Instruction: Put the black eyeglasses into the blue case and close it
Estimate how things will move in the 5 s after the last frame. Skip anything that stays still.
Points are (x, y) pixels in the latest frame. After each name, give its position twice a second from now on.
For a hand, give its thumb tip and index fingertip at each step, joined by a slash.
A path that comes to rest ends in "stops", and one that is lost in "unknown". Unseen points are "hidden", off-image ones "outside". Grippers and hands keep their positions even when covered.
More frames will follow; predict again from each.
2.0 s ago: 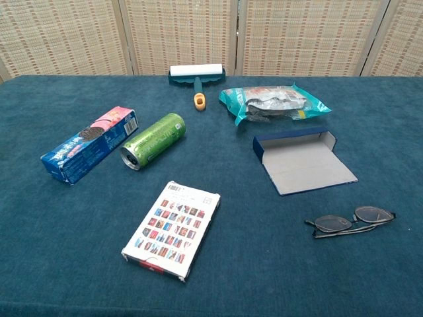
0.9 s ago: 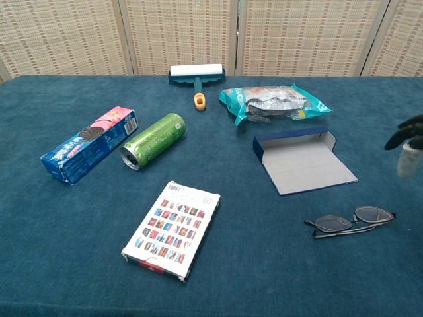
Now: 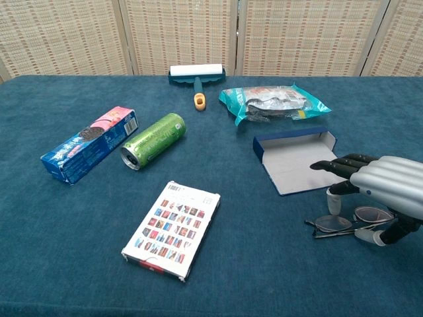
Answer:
black eyeglasses: (351, 222) (344, 222) (344, 222) (343, 217) (348, 203) (336, 149) (313, 145) (307, 153) (313, 161) (313, 161) (307, 157)
right robot hand: (356, 233)/(335, 214) (343, 230)/(325, 213) (342, 228)/(328, 213) (345, 219)/(344, 213) (347, 201)/(348, 197) (335, 147)/(336, 144) (315, 144)/(315, 140) (308, 150)/(278, 106) (316, 165)/(283, 117) (321, 161)/(283, 114) (309, 155)/(275, 107)

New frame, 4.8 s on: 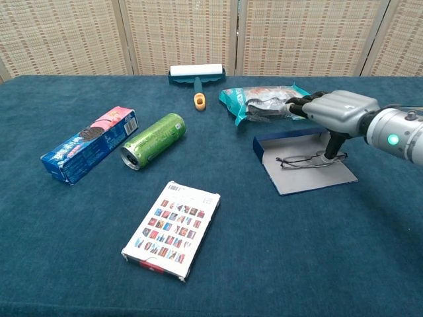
black eyeglasses: (312, 160) (300, 151) (296, 149) (293, 147) (293, 147) (293, 147) (293, 147) (288, 145) (282, 142) stops
blue glasses case: (302, 160) (302, 160) (302, 160) (302, 160) (302, 160) (302, 160) (302, 160) (297, 156) (290, 150) (284, 144) (284, 144)
right robot hand: (317, 157)/(280, 109) (297, 151)/(267, 104) (294, 150)/(262, 104) (301, 146)/(267, 96) (337, 157)/(303, 102) (350, 180)/(313, 124) (349, 185)/(312, 132) (342, 179)/(307, 128) (331, 169)/(299, 121) (315, 159)/(294, 129) (306, 160)/(302, 152)

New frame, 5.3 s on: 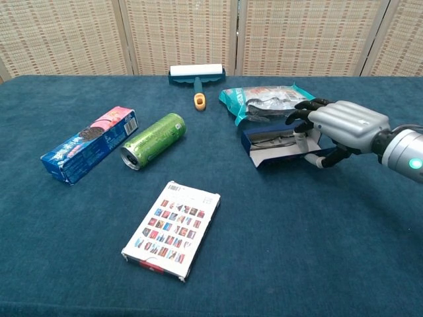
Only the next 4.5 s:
black eyeglasses: (280, 141) (291, 156) (327, 178) hidden hidden hidden hidden hidden hidden hidden
blue glasses case: (285, 144) (297, 158) (330, 178) (321, 174) (319, 173) (319, 173) (313, 171) (307, 167) (302, 164) (302, 164)
right robot hand: (305, 157)/(304, 151) (321, 164)/(320, 158) (362, 168)/(360, 163) (332, 157)/(330, 150) (324, 157)/(293, 123) (330, 158)/(295, 117) (327, 174)/(301, 148) (323, 171)/(297, 139) (364, 147)/(336, 99) (422, 122)/(407, 70)

